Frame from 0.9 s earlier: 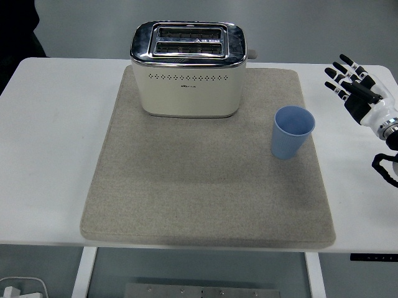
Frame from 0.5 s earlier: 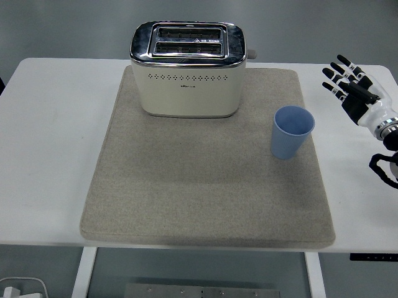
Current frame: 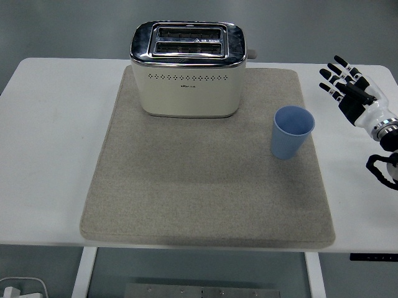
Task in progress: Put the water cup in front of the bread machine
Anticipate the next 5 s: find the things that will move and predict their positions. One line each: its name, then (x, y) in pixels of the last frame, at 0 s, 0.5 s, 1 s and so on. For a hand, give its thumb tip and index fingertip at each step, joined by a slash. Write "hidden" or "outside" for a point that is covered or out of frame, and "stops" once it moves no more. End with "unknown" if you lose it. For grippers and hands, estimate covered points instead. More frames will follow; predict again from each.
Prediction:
right robot hand: (336, 84)/(335, 57) (330, 85)/(329, 58) (353, 79)/(356, 48) (337, 100)/(355, 67) (328, 130)/(339, 86) (312, 145)/(320, 102) (297, 150)/(304, 109) (287, 148)/(293, 109) (280, 147)/(286, 108) (280, 145)/(286, 110) (278, 141)/(285, 110)

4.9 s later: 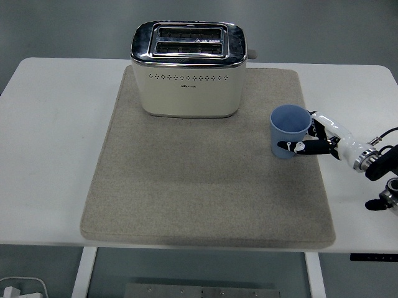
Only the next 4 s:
blue plastic cup: (289, 130) (293, 118) (256, 117) (217, 117) (189, 118) (182, 120) (181, 122) (182, 125) (184, 127)
right robot hand: (278, 144)/(284, 112) (280, 129)/(289, 100) (246, 130)/(253, 98) (208, 130)/(214, 98) (180, 131)/(186, 99) (173, 134)/(180, 101) (173, 138)/(178, 104) (175, 138)/(178, 99) (191, 132)/(192, 90)

